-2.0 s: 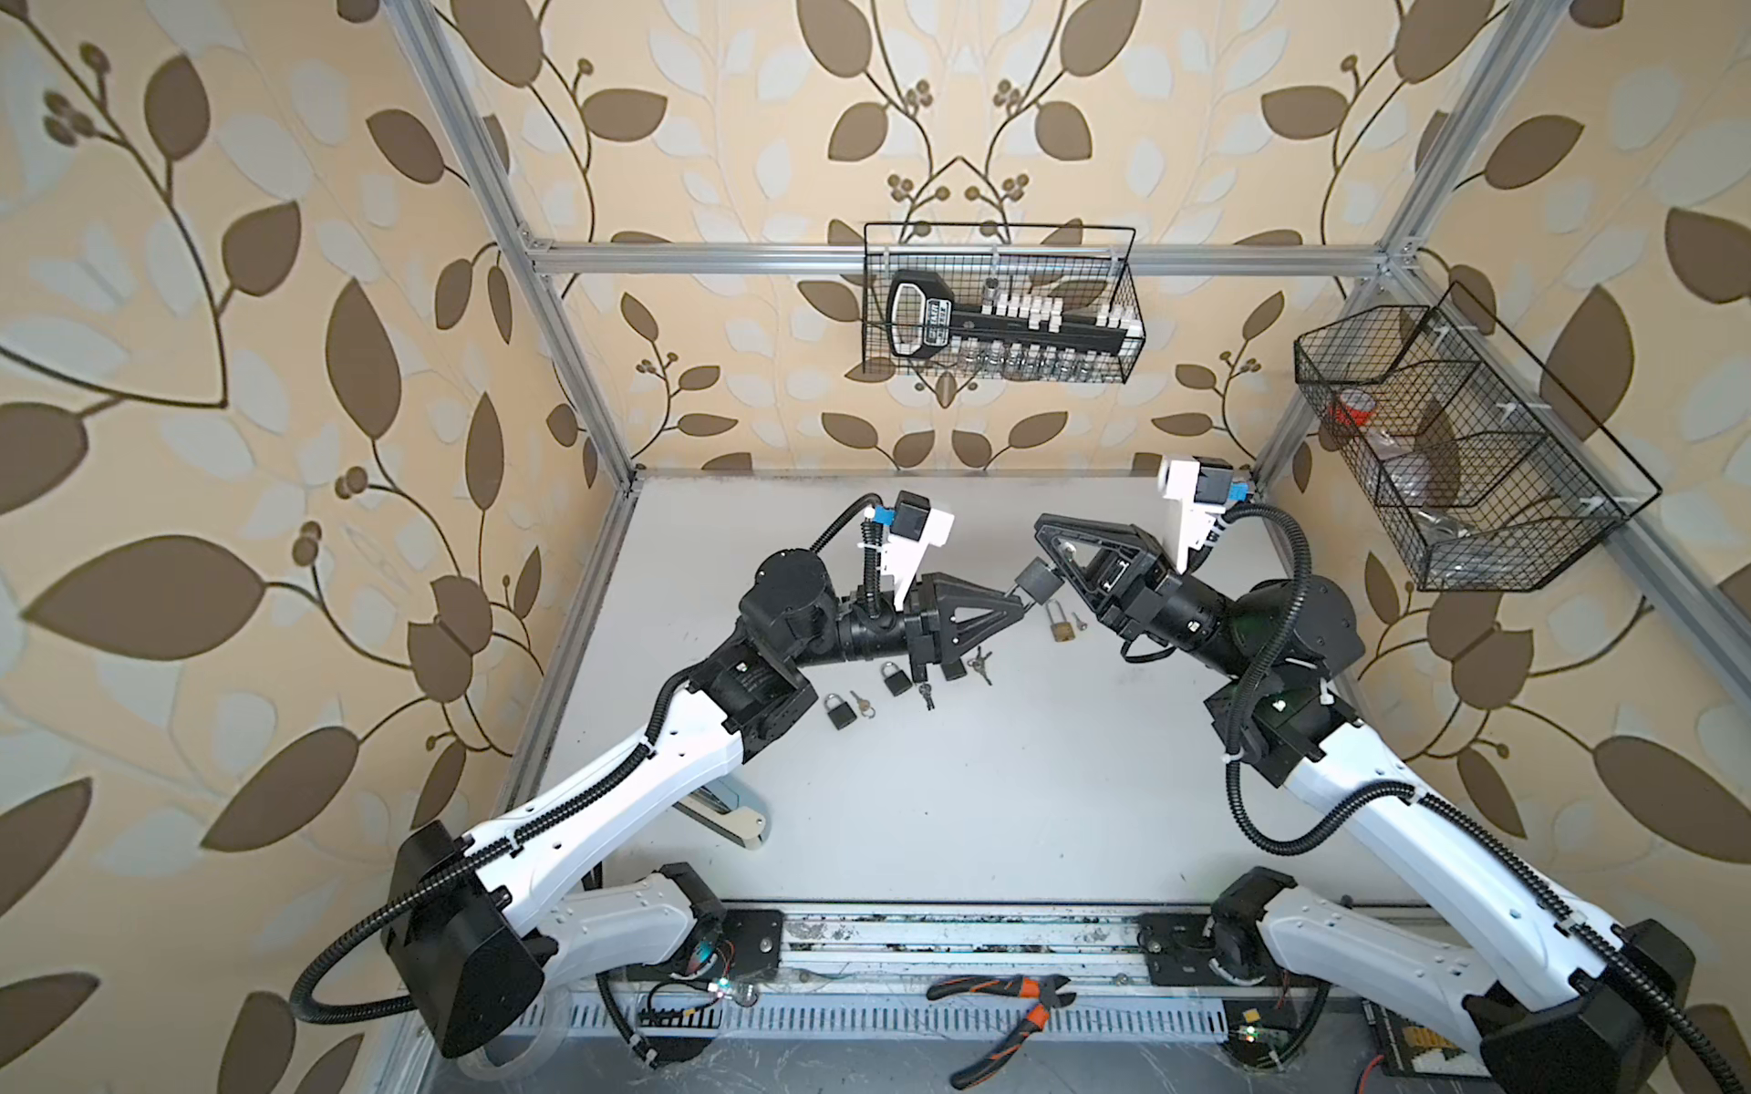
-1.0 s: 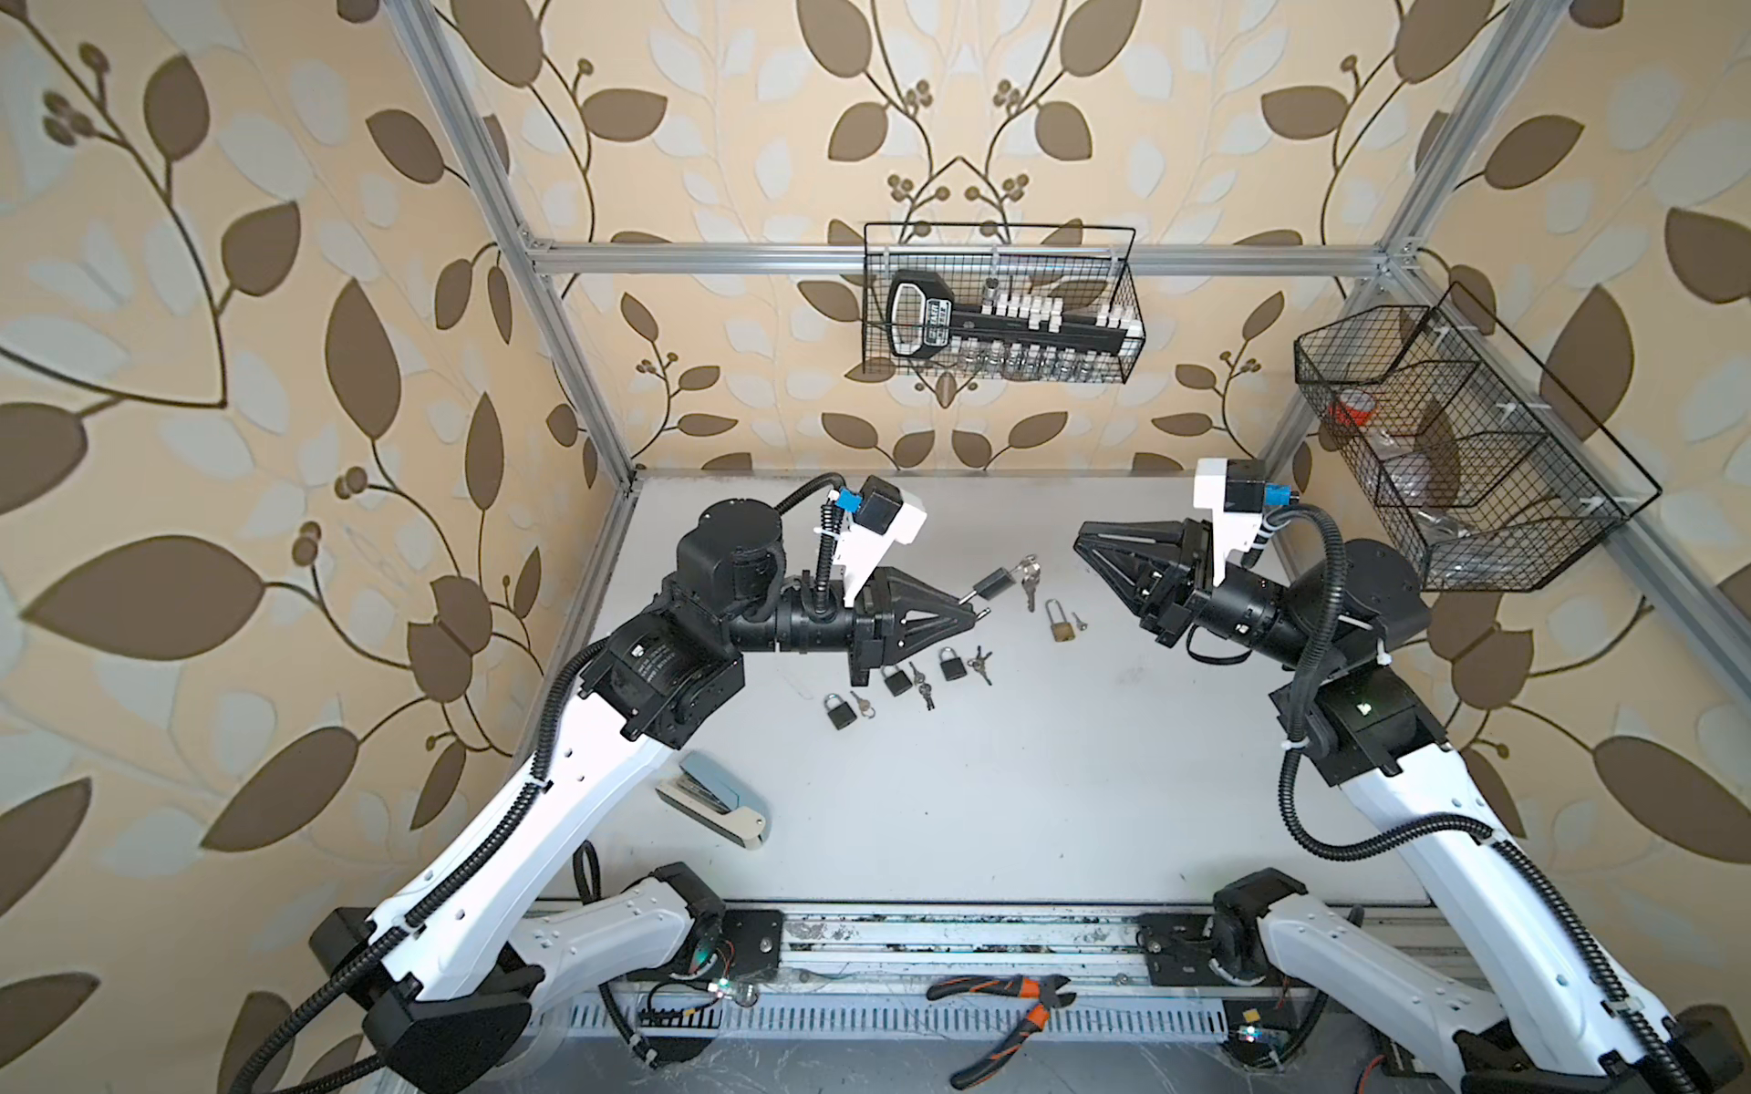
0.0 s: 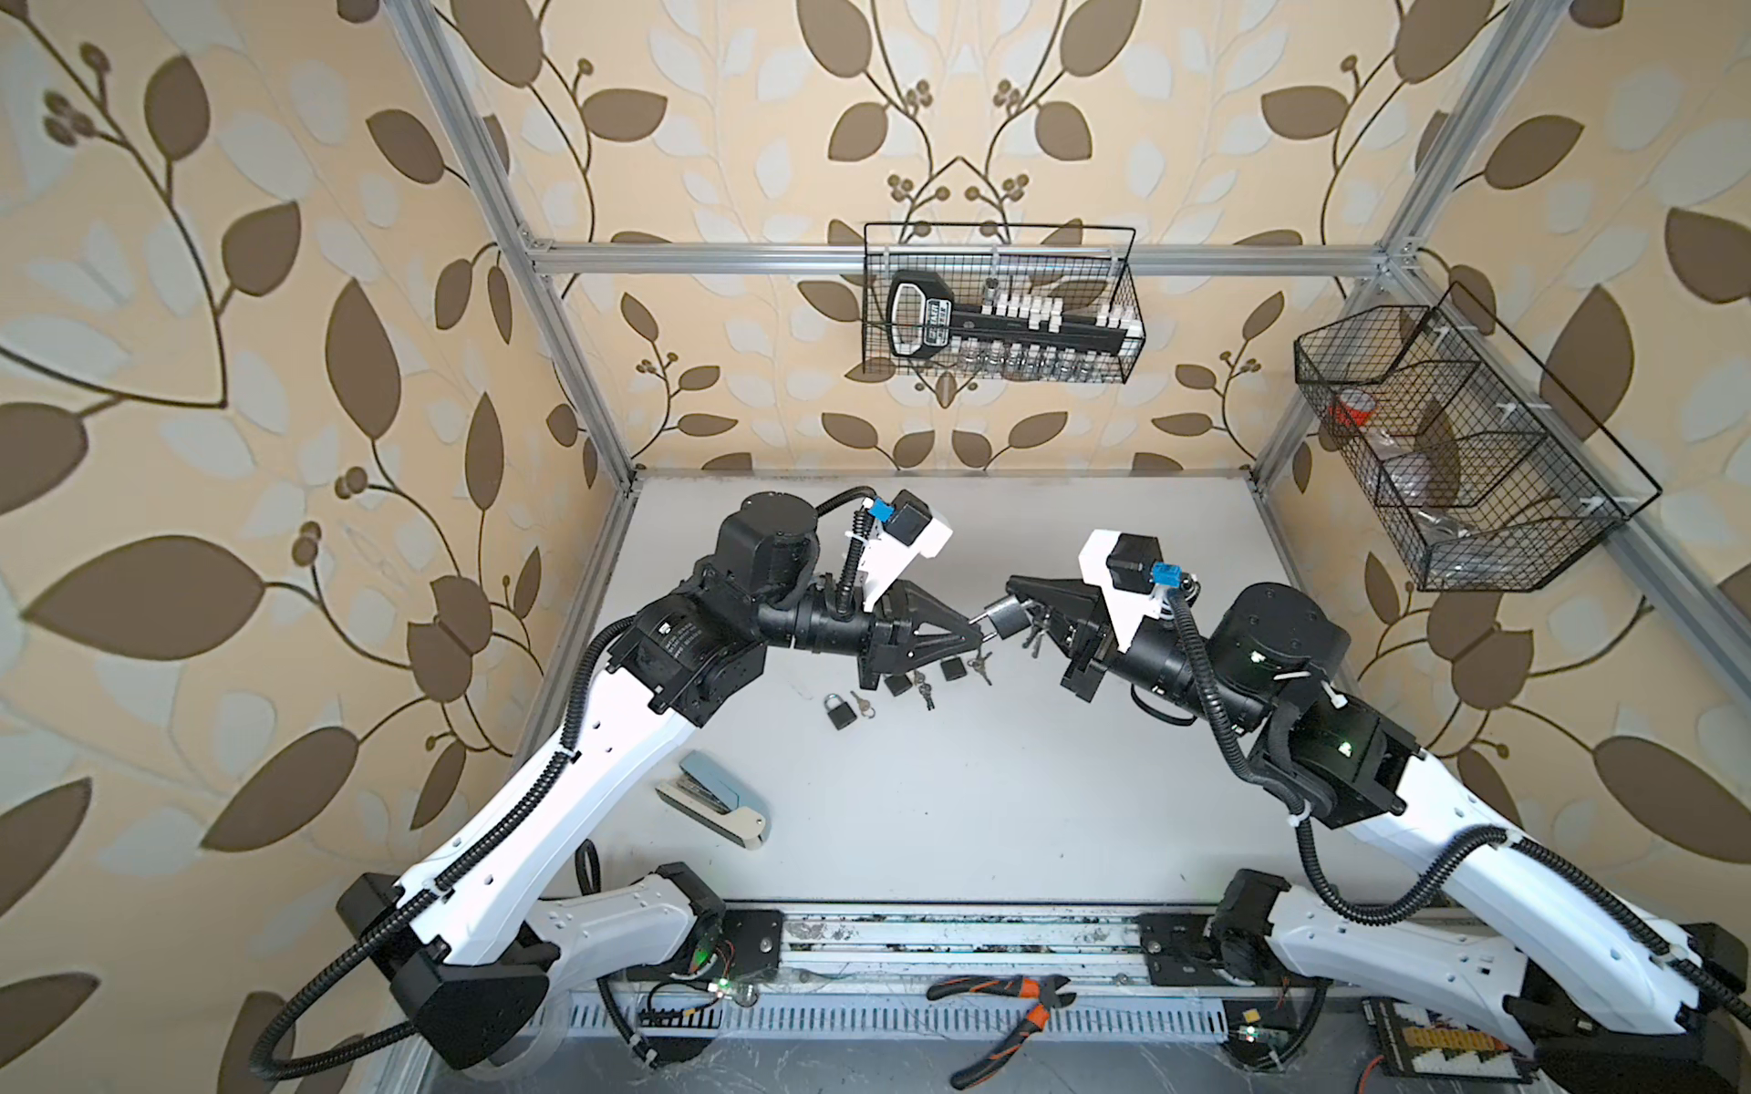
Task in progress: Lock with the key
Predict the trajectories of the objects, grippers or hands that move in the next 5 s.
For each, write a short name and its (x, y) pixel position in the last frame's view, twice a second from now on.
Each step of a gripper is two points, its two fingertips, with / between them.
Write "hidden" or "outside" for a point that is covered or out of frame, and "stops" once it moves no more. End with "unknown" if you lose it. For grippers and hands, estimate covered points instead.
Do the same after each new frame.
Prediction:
robot's left gripper: (978, 635)/(979, 636) (978, 634)/(979, 636) (968, 639)/(969, 641) (965, 651)/(965, 653) (964, 651)/(965, 654) (967, 651)/(968, 653) (967, 651)/(968, 653) (938, 594)/(954, 644) (968, 579)/(978, 611) (968, 584)/(974, 605) (971, 595)/(972, 597)
robot's right gripper: (1009, 584)/(1011, 582) (1071, 546)/(1111, 522) (1054, 618)/(1071, 558) (1022, 647)/(1012, 592) (1000, 648)/(993, 617) (992, 651)/(986, 625) (995, 639)/(993, 630) (1014, 612)/(1012, 603) (1017, 592)/(1015, 583) stops

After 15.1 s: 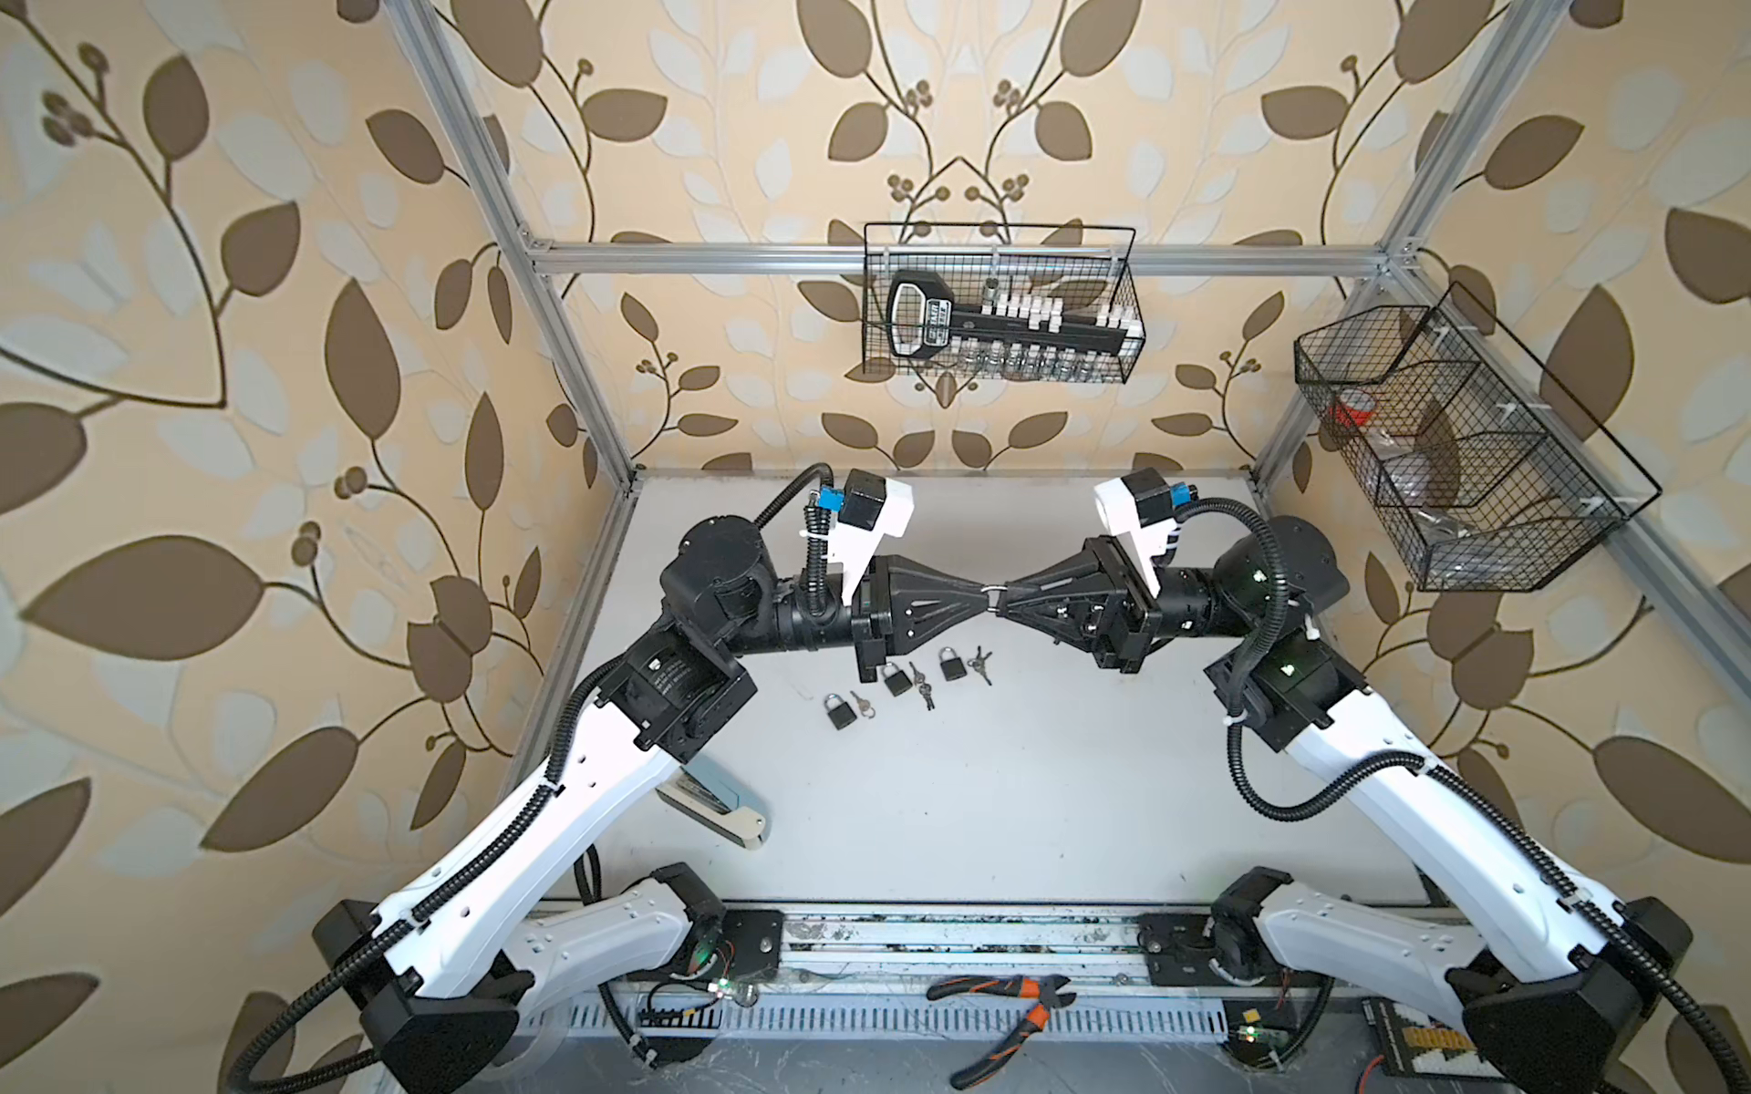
black padlock: (1001, 596) (990, 621) (988, 635) (988, 628) (988, 621) (968, 596) (977, 604) (977, 610) (956, 597) (980, 614) (1004, 630)
silver keys on a ring: hidden hidden hidden hidden (1034, 624) (1018, 613) (1023, 613) (1028, 620) (1069, 611) (1087, 634) (1105, 656)
robot's left gripper: (995, 603)/(995, 605) (968, 607)/(989, 644) (959, 606)/(976, 638) (976, 618)/(982, 632) (970, 616)/(972, 618) (951, 595)/(952, 597) (961, 605)/(961, 607) (960, 607)/(961, 609) (928, 599)/(929, 600) (953, 618)/(954, 619) (1009, 646)/(1010, 647)
robot's right gripper: (1003, 605)/(1001, 597) (993, 625)/(991, 616) (993, 637)/(991, 629) (992, 634)/(990, 626) (1012, 640)/(1003, 590) (1040, 623)/(1024, 580) (1021, 602)/(1013, 587) (1017, 597)/(1016, 595) (1070, 580)/(1070, 579) (1094, 636)/(1095, 636) (1119, 652)/(1121, 652)

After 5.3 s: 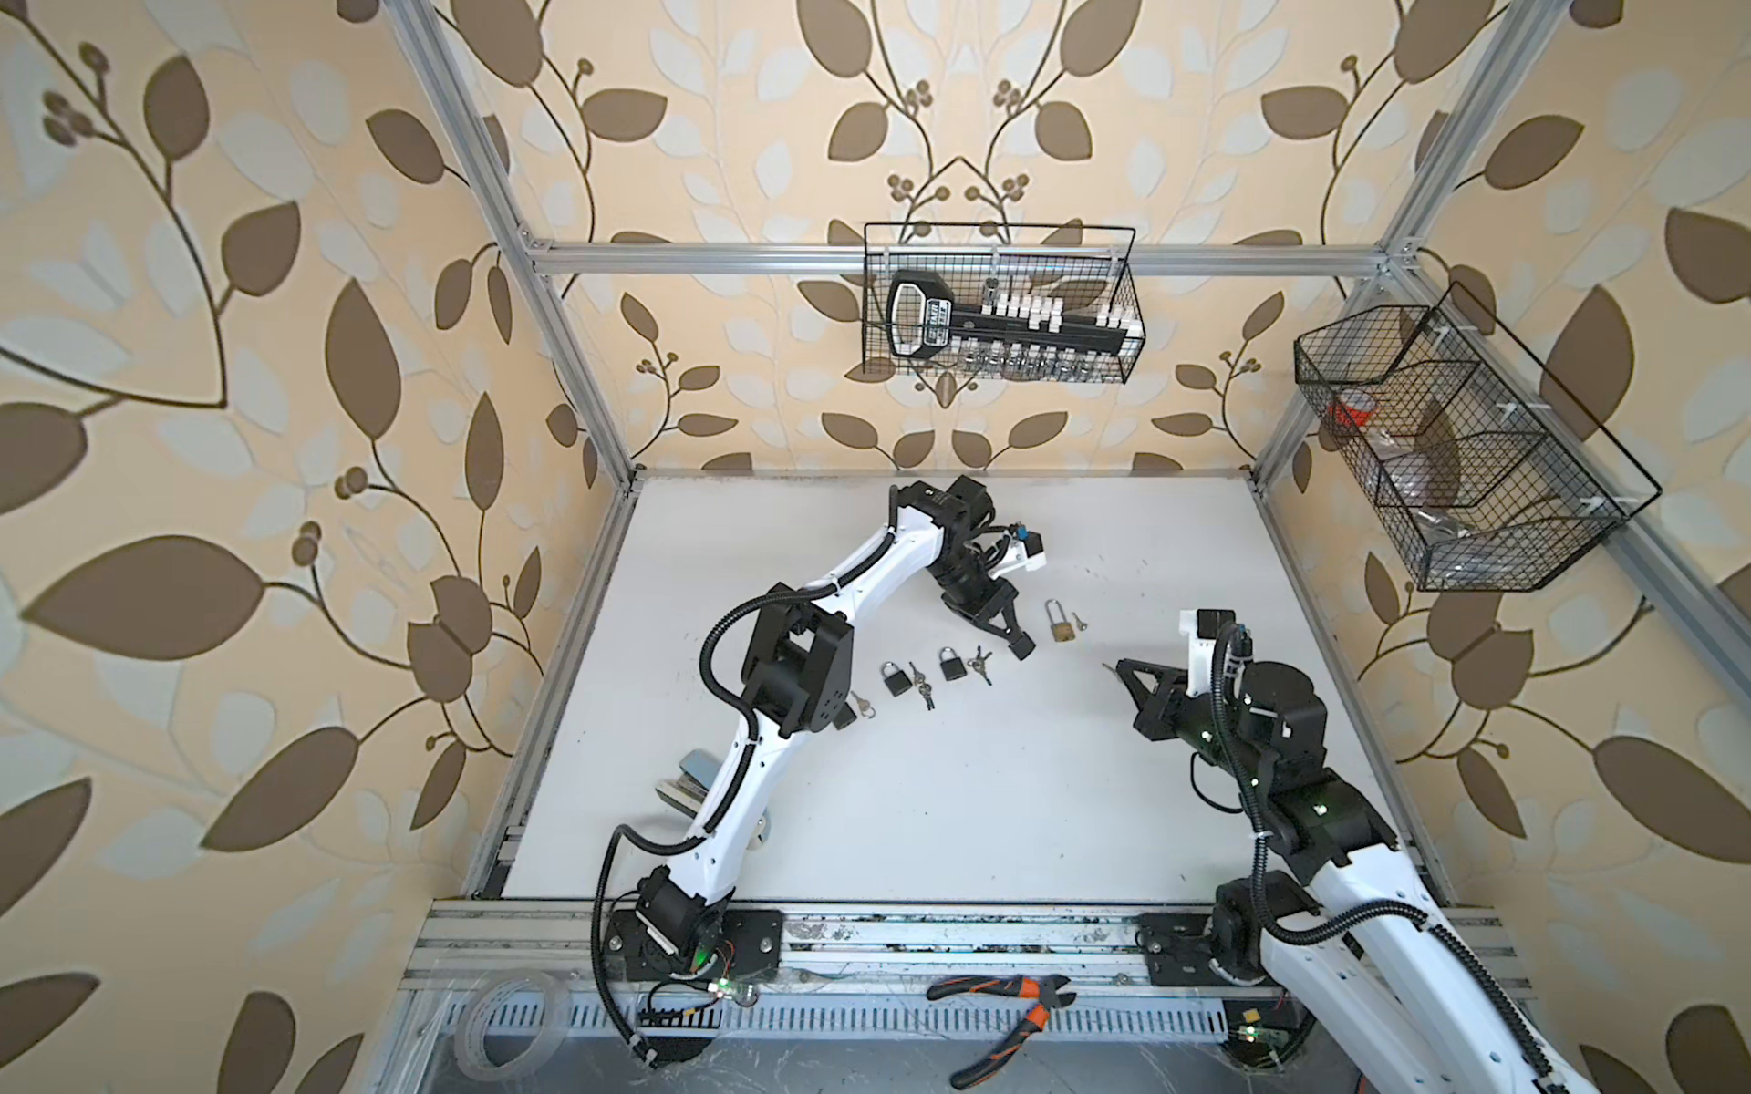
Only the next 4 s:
silver keys on a ring: (1116, 670) (1106, 680) (1098, 686) (1097, 688) (1084, 688) (1063, 675) (1041, 655) stops
robot's left gripper: (1018, 637)/(1019, 638) (1012, 645)/(1013, 646) (1009, 645)/(1013, 647) (1008, 626)/(1022, 633) (988, 564)/(1025, 577) (914, 605)/(965, 621) (870, 604)/(927, 620) (833, 608)/(902, 623) (726, 631)/(804, 633)
robot's right gripper: (1121, 666)/(1122, 666) (1111, 675)/(1112, 675) (1104, 679)/(1105, 679) (1104, 681)/(1105, 680) (1093, 680)/(1094, 681) (1059, 649)/(1061, 649) (1042, 629)/(1044, 630) (1033, 619)/(1046, 624) (1104, 572)/(1164, 589)

